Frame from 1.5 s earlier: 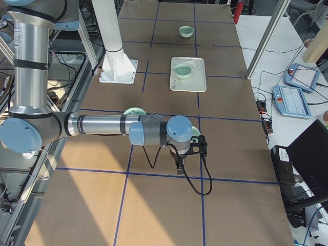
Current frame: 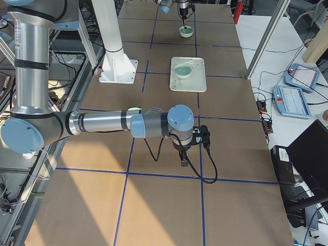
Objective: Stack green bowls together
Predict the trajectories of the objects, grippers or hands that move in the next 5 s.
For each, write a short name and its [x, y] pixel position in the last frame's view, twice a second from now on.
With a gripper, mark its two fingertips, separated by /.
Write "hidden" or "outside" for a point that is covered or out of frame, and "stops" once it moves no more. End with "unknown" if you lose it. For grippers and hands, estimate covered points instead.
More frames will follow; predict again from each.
light green bowl: [186, 32] [184, 31] [183, 31] [189, 29] [195, 27] [198, 28] [197, 33] [196, 41] [194, 49] [190, 56] [186, 63]
light green bowl: [190, 136] [190, 136] [190, 136] [190, 136] [190, 136] [190, 136] [190, 136] [191, 135] [192, 133] [196, 130] [200, 126]
robot's left gripper: [184, 25]/[185, 29] [183, 28]/[184, 31] [180, 27]/[180, 27] [185, 23]/[185, 24] [192, 22]/[192, 22] [193, 26]/[193, 26] [192, 31]/[192, 31] [189, 37]/[189, 37] [187, 46]/[187, 46] [182, 56]/[182, 57] [180, 59]/[180, 59]
robot's right gripper: [182, 144]/[184, 162] [182, 143]/[185, 161] [181, 143]/[183, 161] [183, 138]/[184, 155] [187, 134]/[187, 150] [189, 139]/[189, 154] [187, 140]/[187, 154] [186, 145]/[187, 147] [191, 141]/[191, 142] [197, 135]/[197, 136] [199, 133]/[199, 134]

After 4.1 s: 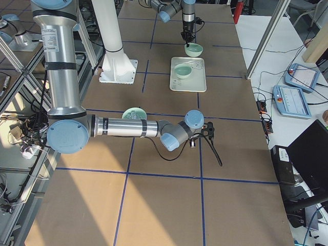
light green bowl: [194, 50] [189, 57] [185, 63] [184, 66] [183, 70] [182, 70] [182, 70] [182, 70] hidden [182, 70] [182, 70]
light green bowl: [192, 133] [196, 129] [200, 126] [200, 126] [201, 125] hidden hidden hidden [193, 69] [185, 65] [184, 65]
robot's left gripper: [187, 47]/[187, 47] [181, 57]/[182, 57] [180, 59]/[180, 59] [179, 61]/[179, 61] [179, 61]/[180, 62] [178, 56]/[184, 60] [184, 43]/[189, 47] [191, 29]/[194, 34] [194, 22]/[197, 28] [197, 14]/[199, 20] [198, 5]/[199, 11]
robot's right gripper: [191, 140]/[191, 141] [198, 135]/[198, 135] [199, 133]/[199, 134] [200, 132]/[200, 133] [200, 132]/[200, 133] [203, 128]/[203, 129] [205, 108]/[205, 109] [199, 90]/[199, 90] [192, 76]/[192, 76] [184, 71]/[184, 72] [183, 71]/[183, 72]

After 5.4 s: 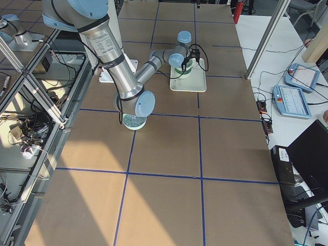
robot's left gripper: [198, 3]/[198, 8] [197, 2]/[198, 7] outside/[197, 6] outside/[194, 1] outside/[185, 4] outside/[184, 2] outside stops
robot's right gripper: [183, 71]/[183, 71] [183, 69]/[184, 74] [190, 69]/[190, 79] [194, 85]/[196, 97] [191, 119]/[195, 133] [184, 140]/[186, 156] [182, 150]/[182, 168] [181, 160]/[180, 179] [181, 158]/[180, 177] stops

